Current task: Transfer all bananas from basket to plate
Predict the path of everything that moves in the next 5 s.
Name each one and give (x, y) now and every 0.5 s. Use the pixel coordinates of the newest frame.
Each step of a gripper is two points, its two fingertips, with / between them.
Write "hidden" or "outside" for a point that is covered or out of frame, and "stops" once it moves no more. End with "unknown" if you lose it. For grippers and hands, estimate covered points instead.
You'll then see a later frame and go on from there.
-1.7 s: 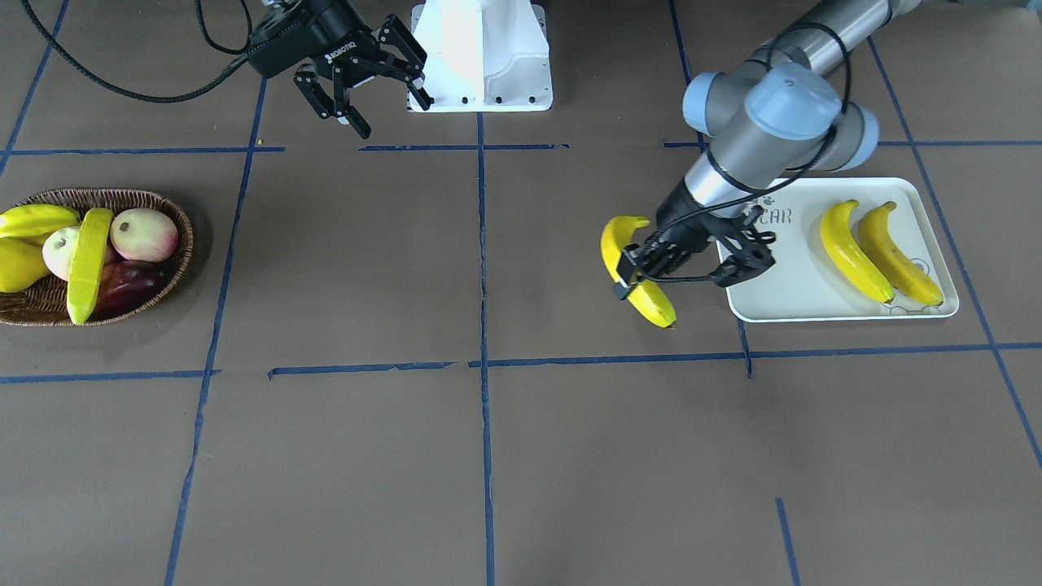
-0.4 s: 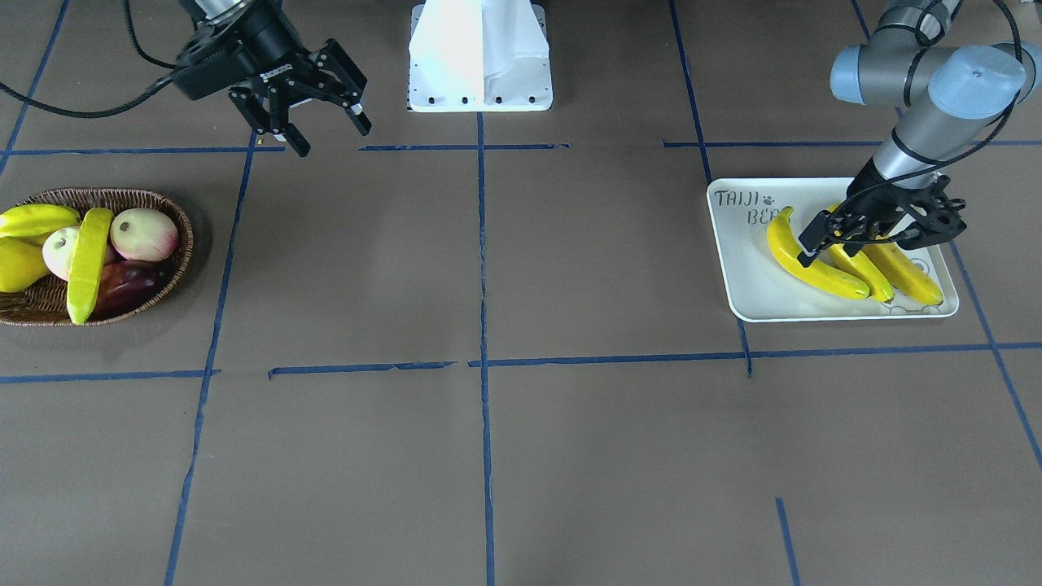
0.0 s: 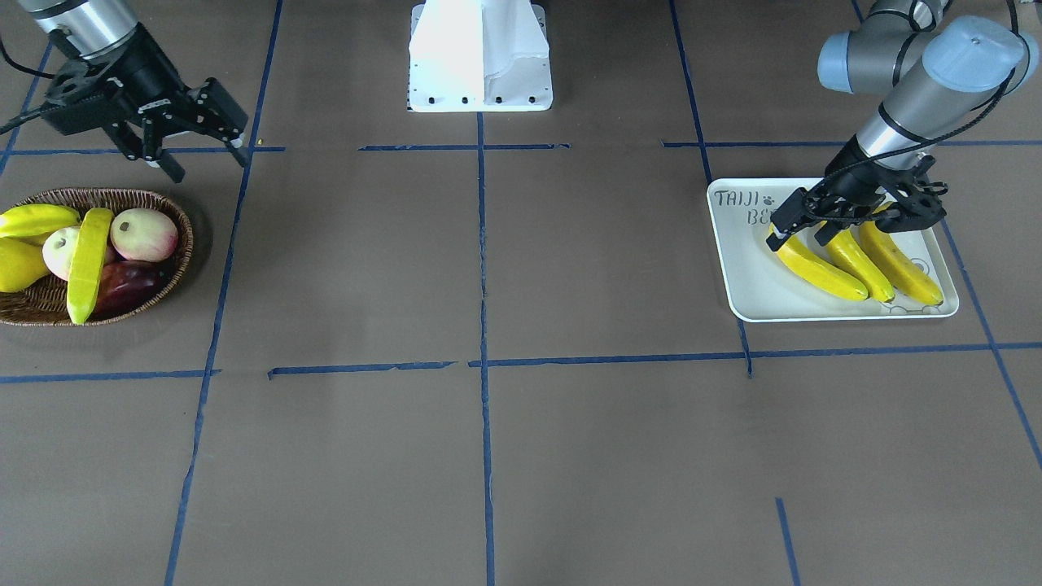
greenish-yellow banana: (88, 264) (88, 264) (88, 264) (88, 264) (88, 264) (80, 265) (69, 265) (57, 260) (46, 245) (108, 243) (224, 223)
robot's left gripper: (818, 244)/(773, 249) (778, 246)/(734, 252) (772, 248)/(728, 254) (770, 249)/(727, 255) (770, 250)/(726, 255) (770, 249)/(726, 254) (770, 250)/(726, 255) (770, 250)/(726, 256) (761, 252)/(717, 258) (724, 250)/(682, 257) (650, 233)/(608, 239)
robot's right gripper: (252, 162)/(193, 178) (161, 182)/(98, 195) (114, 207)/(49, 218) (114, 220)/(56, 230) (115, 225)/(58, 235) (110, 229)/(60, 237) (97, 233)/(69, 237) (93, 228)/(64, 233) (76, 201)/(49, 209) (132, 202)/(113, 212) (282, 183)/(268, 196)

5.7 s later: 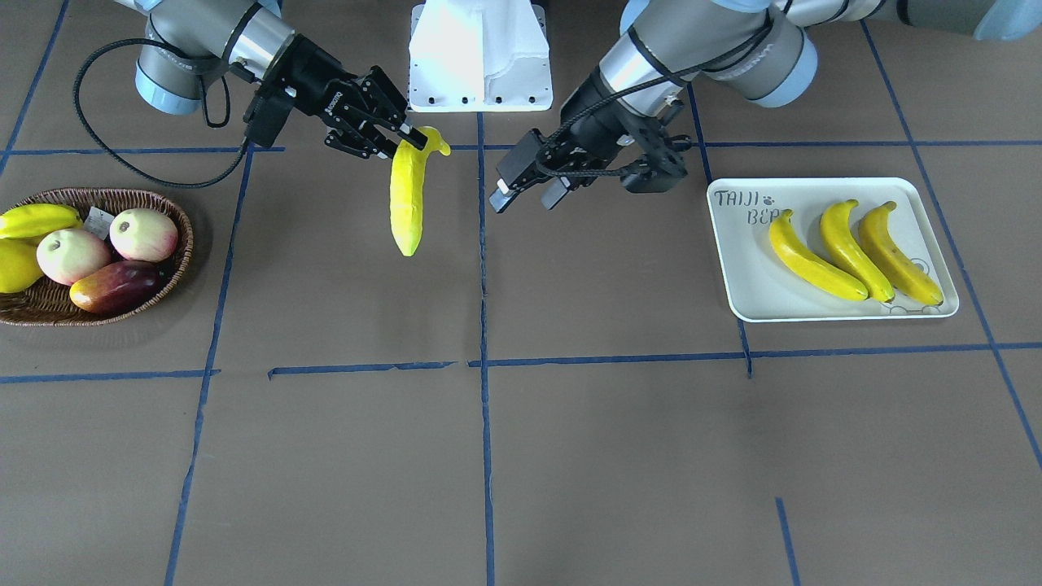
greenish-yellow banana: (409, 189) (416, 187) (423, 185) (430, 184) (433, 187) (436, 189) (470, 194) (590, 208) (710, 223) (734, 237) (755, 251)
robot's left gripper: (521, 210)/(474, 212) (473, 222)/(422, 223) (449, 205)/(398, 204) (441, 198)/(392, 196) (425, 202)/(402, 201) (424, 206)/(406, 205) (452, 234)/(434, 235) (581, 281)/(566, 286) (709, 252)/(693, 257) (773, 256)/(756, 262) (795, 263)/(760, 277)
robot's right gripper: (431, 140)/(418, 155) (442, 135)/(429, 150) (445, 133)/(431, 149) (447, 132)/(434, 148) (447, 133)/(433, 149) (446, 117)/(416, 153) (417, 100)/(388, 139) (313, 113)/(283, 149) (186, 171)/(137, 197) (98, 208)/(32, 228) (34, 224)/outside

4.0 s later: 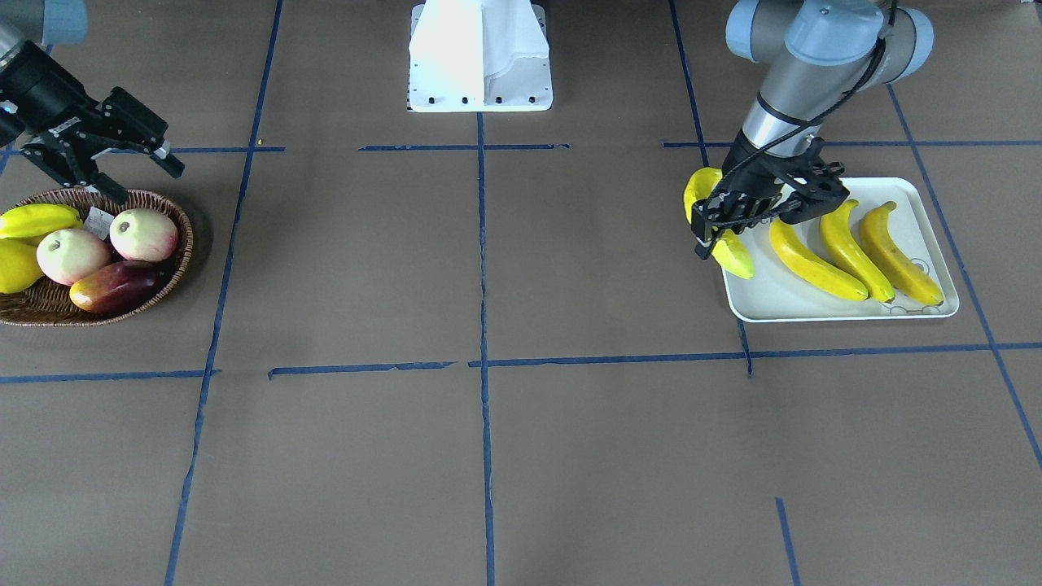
greenish-yellow banana: (713, 223) (734, 237) (755, 251) (773, 264) stops
robot's left gripper: (711, 252)/(695, 257) (774, 257)/(757, 263) (795, 263)/(760, 277) (834, 268)/(782, 285) (970, 269)/(904, 273) outside outside outside stops
robot's right gripper: (184, 172)/(134, 198) (95, 209)/(30, 229) (33, 225)/outside outside outside outside outside outside outside outside outside

